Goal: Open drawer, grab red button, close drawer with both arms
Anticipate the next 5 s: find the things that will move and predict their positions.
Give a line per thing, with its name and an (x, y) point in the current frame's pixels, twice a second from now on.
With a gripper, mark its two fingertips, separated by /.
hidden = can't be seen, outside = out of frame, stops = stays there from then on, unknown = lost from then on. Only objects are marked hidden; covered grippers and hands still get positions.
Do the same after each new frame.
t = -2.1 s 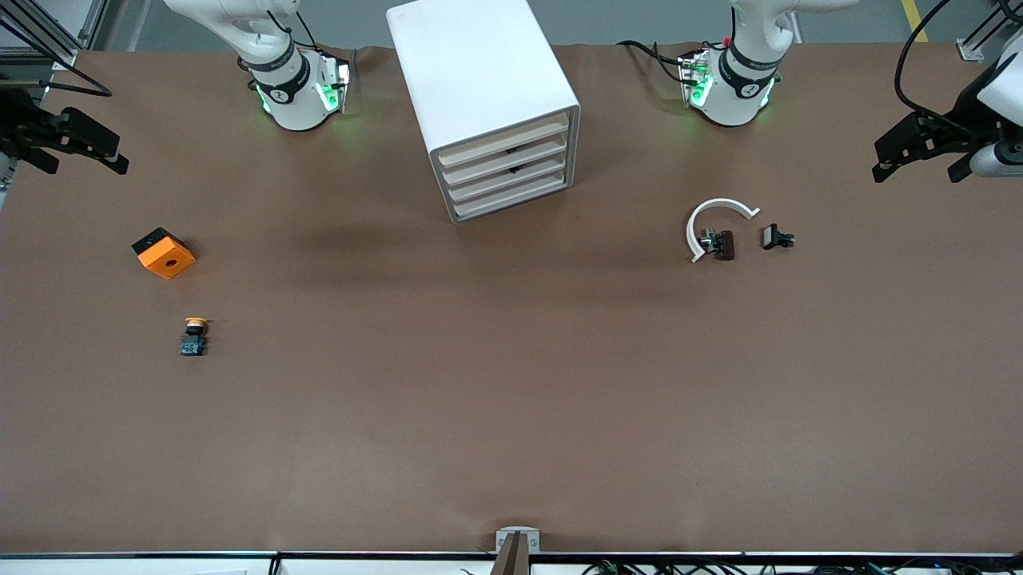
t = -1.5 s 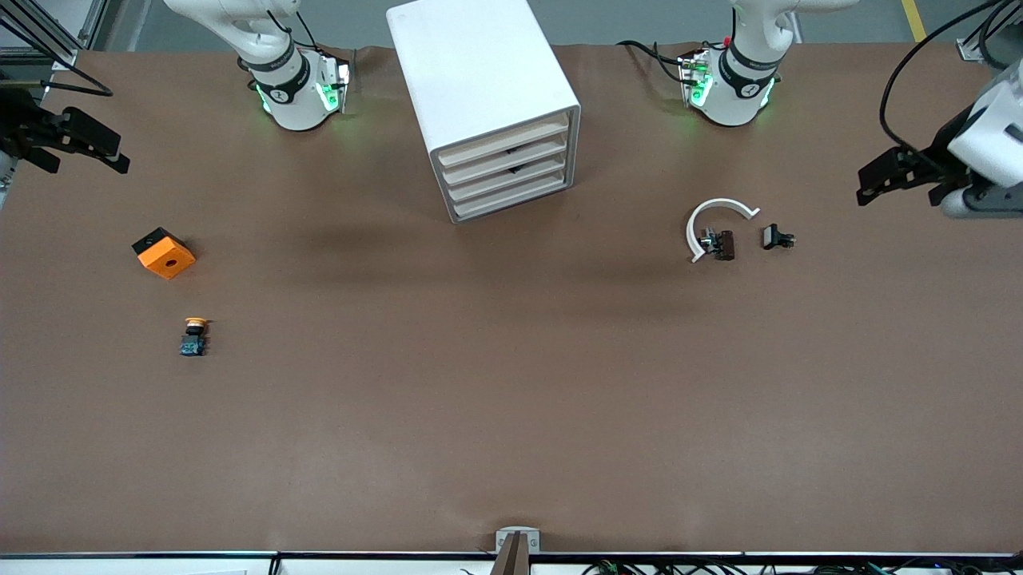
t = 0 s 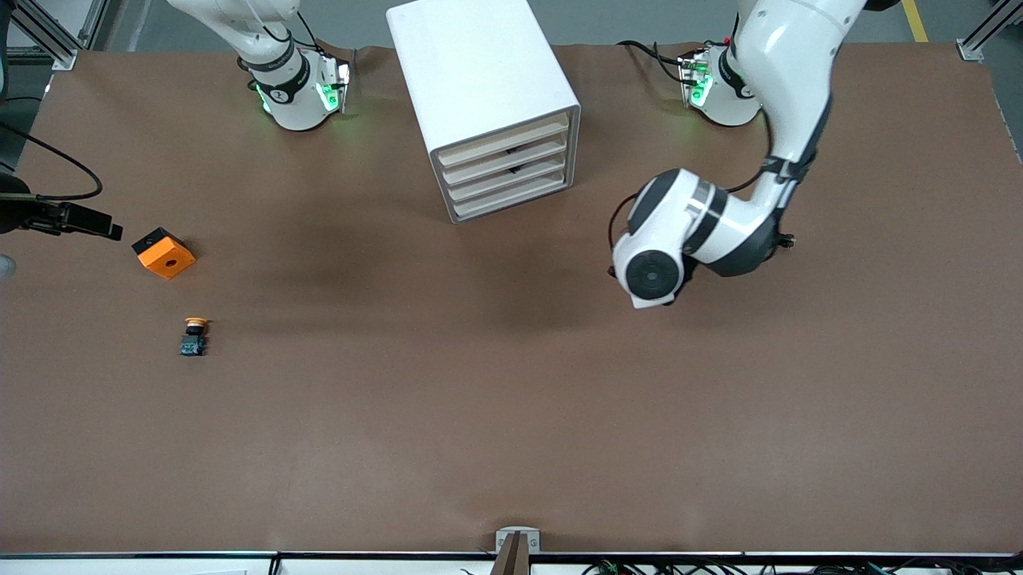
white drawer: (502, 157) (502, 157) (502, 157) (502, 157) (502, 157) (502, 157) (508, 167) (516, 184) (521, 195) stops
robot's left gripper: (622, 249)/(644, 211) (586, 227)/(593, 189) (564, 219)/(562, 181) (548, 191)/(545, 163) (542, 176)/(539, 151) (537, 159)/(536, 149) (543, 169)/(542, 164) (570, 213)/(568, 208) (577, 233)/(571, 211) (610, 283)/(602, 241) (671, 301)/(680, 246)
robot's right gripper: (62, 229)/(118, 234) (88, 228)/(144, 238) (106, 221)/(159, 238) (124, 217)/(175, 240) (131, 216)/(181, 241) (133, 216)/(183, 241) (133, 216)/(183, 241) (167, 215)/(215, 243) (287, 205)/(328, 239) (394, 185)/(428, 222) (469, 176)/(498, 212)

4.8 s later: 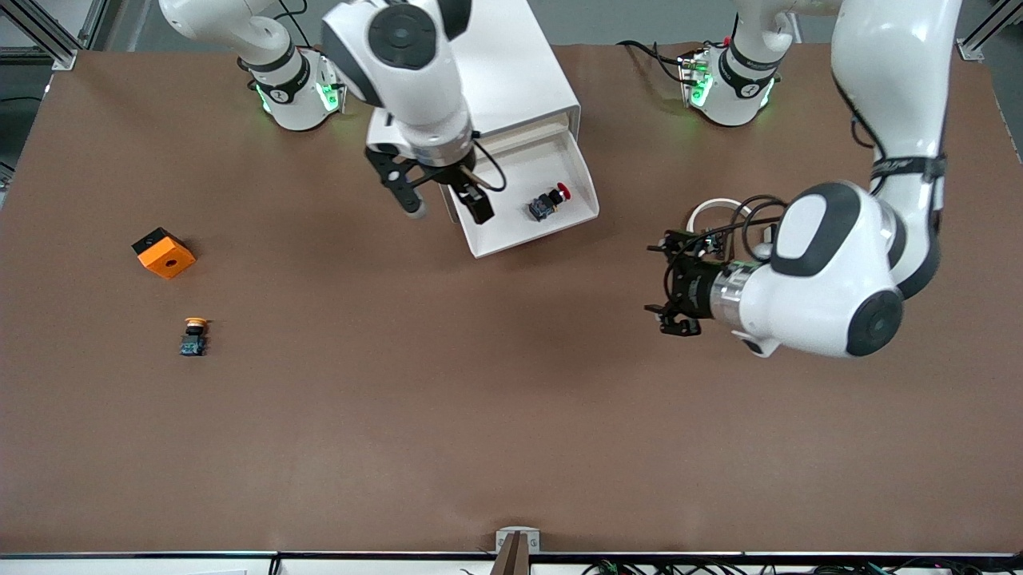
red push button: (550, 201) (550, 201) (550, 201) (550, 201) (550, 201) (550, 201) (549, 201) (531, 201) (419, 206) (305, 240) (266, 285)
white drawer: (521, 195) (521, 195) (521, 195) (521, 195) (521, 195) (521, 195) (521, 195) (521, 195) (515, 185) (503, 164) (499, 157)
robot's left gripper: (652, 303)/(654, 249) (724, 295)/(758, 249) (745, 287)/(799, 267) (672, 266)/(722, 258) (651, 250)/(699, 243) (628, 239)/(673, 234) (607, 242)/(650, 234) (578, 247)/(616, 232) (550, 230)/(586, 212) (534, 197)/(570, 178) (526, 179)/(561, 159)
robot's right gripper: (451, 180)/(481, 218) (494, 176)/(523, 212) (511, 195)/(539, 230) (517, 193)/(546, 226) (524, 198)/(553, 230) (531, 202)/(551, 224) (535, 207)/(547, 221) (497, 199)/(514, 213) (389, 214)/(412, 225) (287, 259)/(309, 264) (254, 303)/(275, 305)

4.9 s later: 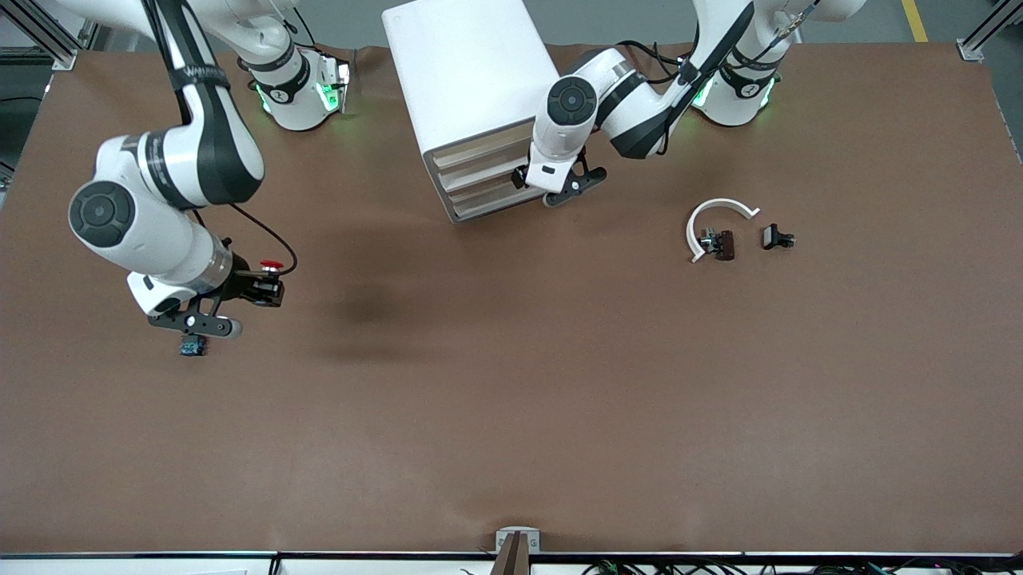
red push button: (270, 280) (245, 311) (238, 321) (233, 330) stops
robot's left gripper: (526, 179)/(561, 159) (526, 180)/(561, 159) (507, 180)/(542, 160) (506, 183)/(540, 161) (546, 232)/(581, 204) (631, 280)/(665, 244) (769, 297)/(807, 258) (854, 272)/(909, 245) (931, 211)/(999, 188) (955, 171)/outside (937, 150)/(1009, 139)
robot's right gripper: (256, 298)/(276, 301) (233, 328)/(253, 329) (219, 345)/(238, 346) (219, 346)/(237, 347) (225, 347)/(243, 348) (218, 346)/(249, 349) (180, 329)/(224, 330) (99, 276)/(148, 278) (25, 220)/(84, 224) (4, 205)/(66, 211) (12, 164)/(80, 173)

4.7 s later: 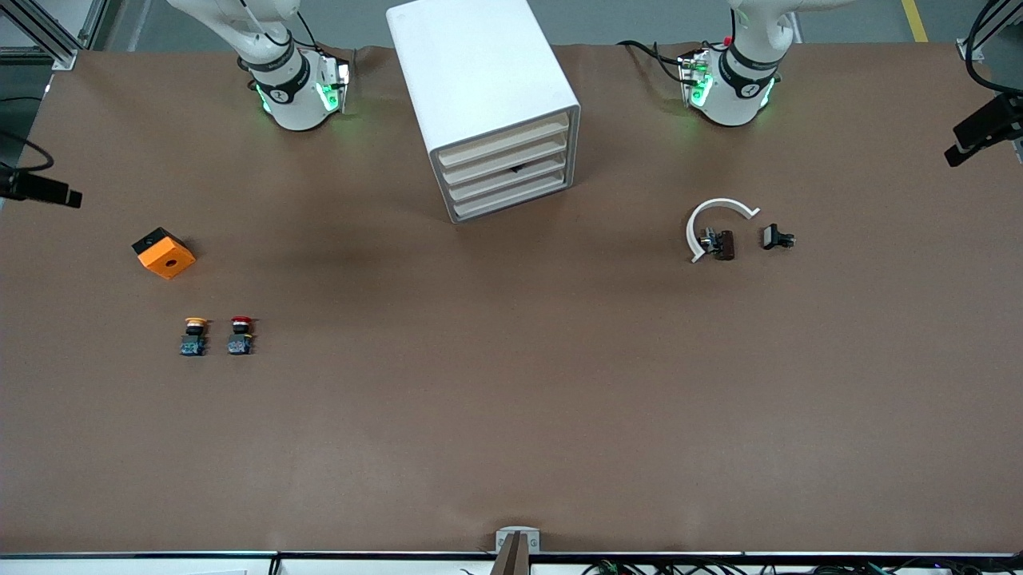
robot's left gripper: (952, 160)/outside (931, 150)/(1003, 139) (898, 155)/(970, 148) (895, 154)/(966, 147) stops
robot's right gripper: (13, 192)/(77, 201) (9, 155)/(78, 162) (3, 148)/(71, 153) (4, 137)/(70, 139) (24, 123)/(90, 121) (29, 127)/(97, 123) (18, 135)/(87, 132) stops

